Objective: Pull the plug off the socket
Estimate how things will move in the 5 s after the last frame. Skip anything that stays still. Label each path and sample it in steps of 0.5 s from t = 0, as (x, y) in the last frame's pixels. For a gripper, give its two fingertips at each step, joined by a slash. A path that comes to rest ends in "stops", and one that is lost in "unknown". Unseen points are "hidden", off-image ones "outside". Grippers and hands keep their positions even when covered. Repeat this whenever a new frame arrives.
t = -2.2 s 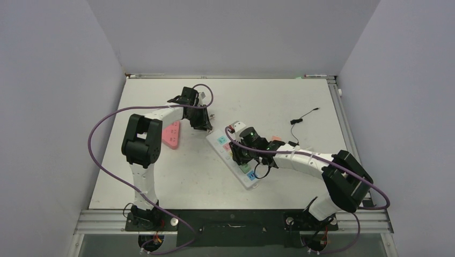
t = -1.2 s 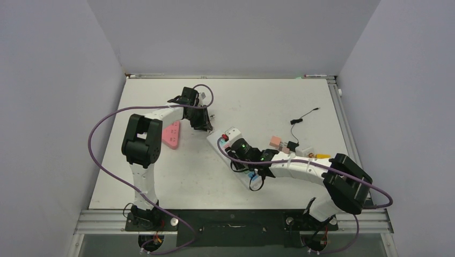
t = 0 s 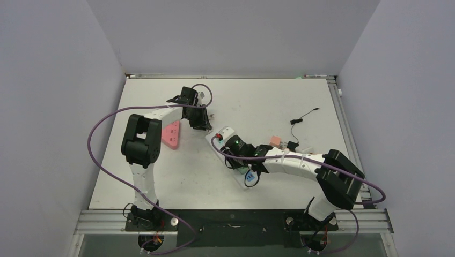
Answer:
robot's right gripper: (230, 160)/(234, 157) (229, 161)/(233, 158) (230, 160)/(234, 157) (232, 158)/(236, 156) (233, 157)/(238, 154) (232, 159)/(236, 156) (231, 159)/(235, 157) (244, 144)/(249, 143) (268, 142)/(272, 143) (269, 146)/(274, 147) (267, 146)/(275, 148)

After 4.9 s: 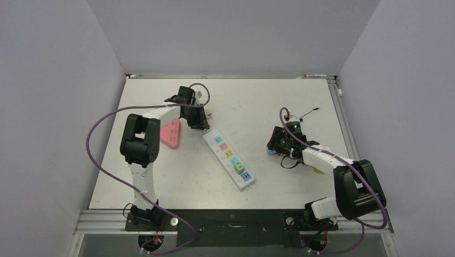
robot's right gripper: (268, 145)/(274, 147) (268, 146)/(278, 149) (265, 142)/(277, 143) (230, 162)/(242, 155) (230, 168)/(242, 159) (232, 168)/(238, 163) (233, 169)/(238, 165) (233, 166)/(237, 164) (233, 166)/(237, 163) (233, 167)/(237, 164) (230, 170)/(234, 167)

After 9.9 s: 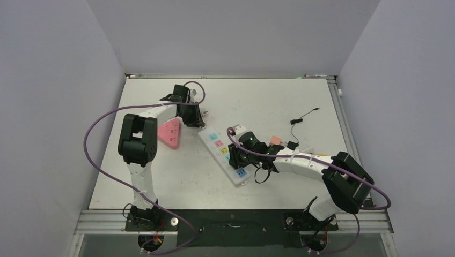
blue plug: hidden hidden hidden (274, 151) hidden hidden hidden (285, 149) stops
green plug: hidden hidden hidden hidden hidden hidden (282, 155) (280, 169) stops
robot's left gripper: (201, 126)/(204, 125) (201, 126)/(204, 125) (201, 126)/(204, 126) (202, 126)/(204, 126) (201, 126)/(203, 125) (200, 126)/(203, 125) (188, 123)/(202, 122) (182, 117)/(199, 116) (161, 105)/(181, 103) (130, 104)/(154, 99) (127, 122)/(151, 117)
robot's right gripper: (230, 163)/(234, 161) (227, 165)/(232, 162) (224, 168)/(228, 165) (224, 167)/(228, 165) (231, 156)/(235, 154) (253, 151)/(257, 150) (275, 149)/(280, 150) (275, 146)/(289, 149) (276, 131)/(296, 135) (286, 110)/(307, 114) (293, 111)/(314, 115)

